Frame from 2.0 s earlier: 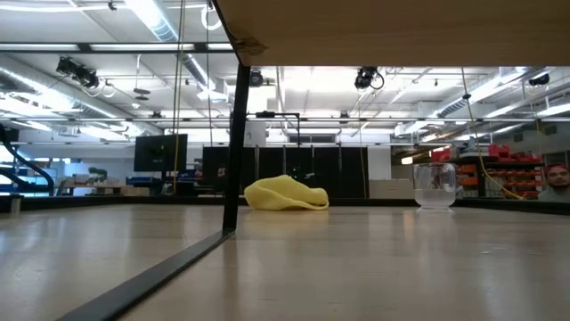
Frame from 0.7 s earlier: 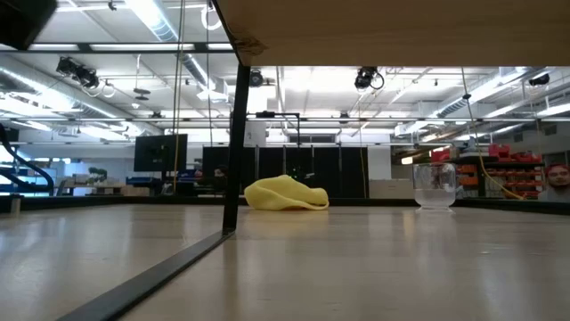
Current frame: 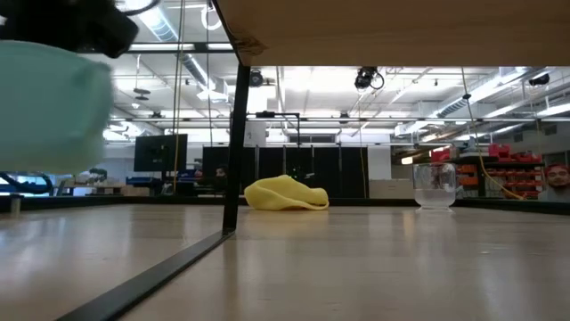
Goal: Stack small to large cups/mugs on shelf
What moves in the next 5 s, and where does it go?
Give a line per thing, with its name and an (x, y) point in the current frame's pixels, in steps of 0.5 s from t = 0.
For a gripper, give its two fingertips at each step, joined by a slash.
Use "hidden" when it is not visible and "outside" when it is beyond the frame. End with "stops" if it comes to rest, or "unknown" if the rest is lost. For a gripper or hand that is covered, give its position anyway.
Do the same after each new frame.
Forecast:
mint green mug: (43, 107) (190, 94) (254, 98) (271, 121) (286, 136) (301, 151) (307, 165) (299, 178) (297, 181) stops
robot's left gripper: (38, 105)/(39, 104) (176, 86)/(177, 86) (256, 96)/(256, 96) (266, 113)/(266, 112) (288, 124)/(288, 124) (307, 132)/(307, 132) (290, 157)/(290, 157) (289, 165)/(289, 165) (290, 165)/(293, 164) (273, 125)/(276, 122) (267, 93)/(270, 91)
robot's right gripper: (452, 11)/(451, 16) (434, 38)/(434, 41) (427, 57)/(429, 61) (428, 59)/(430, 63) (423, 63)/(425, 67) (443, 106)/(444, 108) (429, 101)/(429, 105) (428, 101)/(428, 104) (428, 101)/(428, 104) (423, 97)/(423, 100) (398, 60)/(399, 67)

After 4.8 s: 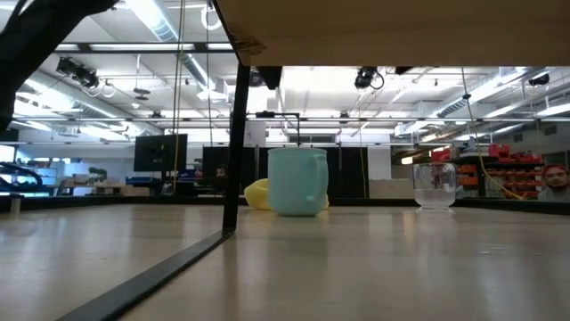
mint green mug: (297, 182) (297, 182) (297, 182) (297, 182) (297, 182) (297, 182) (297, 182) (298, 182) (301, 182) (306, 177) (307, 154)
robot's left gripper: (271, 90)/(274, 87) (235, 110)/(237, 109) (169, 106)/(172, 105) (156, 137)/(159, 137) (172, 160)/(174, 159) (195, 148)/(197, 147) (212, 168)/(212, 167) (217, 172)/(218, 171) stops
robot's right gripper: (398, 68)/(399, 74) (425, 59)/(424, 66) (385, 53)/(385, 60) (335, 101)/(338, 106) (322, 118)/(325, 123) (320, 124)/(323, 129) (319, 123)/(322, 129) (315, 147)/(318, 152) (310, 157)/(313, 161) (308, 166)/(311, 169) (310, 166)/(311, 166)

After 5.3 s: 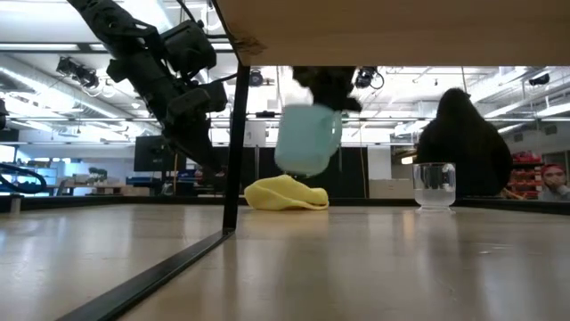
mint green mug: (308, 140) (361, 55) hidden hidden hidden hidden hidden hidden hidden hidden hidden
robot's right gripper: (314, 134)/(315, 134) (375, 49)/(375, 49) outside outside outside outside outside outside outside outside outside

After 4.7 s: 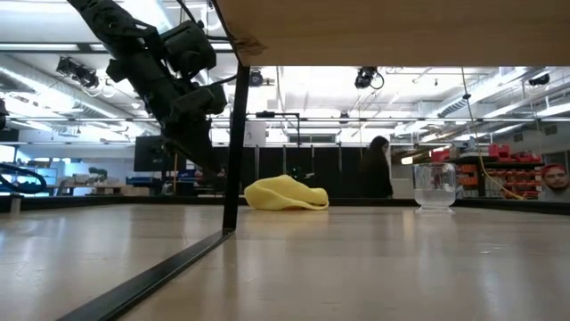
robot's left gripper: (217, 172)/(217, 171) (217, 172)/(218, 171) (218, 171)/(219, 171) (218, 171)/(218, 171) (218, 171)/(218, 171) (218, 171)/(218, 171) (218, 172)/(218, 171) (218, 171)/(218, 171) (217, 172)/(218, 171) (218, 171)/(218, 171) (235, 157)/(236, 157)
robot's right gripper: outside outside outside outside outside outside outside outside outside (485, 20)/(487, 22) (470, 55)/(479, 58)

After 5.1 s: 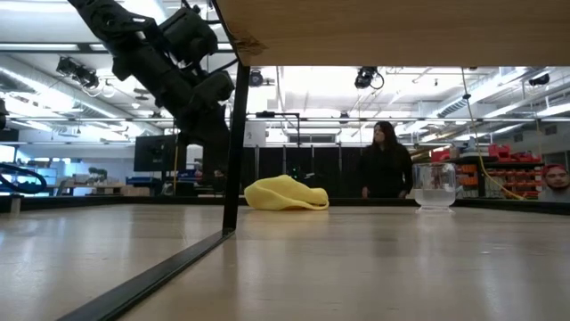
clear glass cup: (436, 186) (436, 186) (436, 186) (436, 186) (436, 186) (434, 186) (435, 170) hidden hidden hidden hidden
robot's left gripper: (237, 155)/(238, 155) (230, 162)/(231, 161) (229, 162)/(230, 162) (228, 163)/(229, 163) (226, 165)/(227, 164) stops
robot's right gripper: (467, 68)/(476, 69) (457, 129)/(464, 129) (454, 150)/(461, 151) (447, 160)/(455, 161) (445, 170)/(453, 172) (447, 171)/(448, 171) (445, 159)/(445, 159) (492, 86)/(492, 86) (500, 32)/(500, 32) (553, 1)/(553, 1) outside

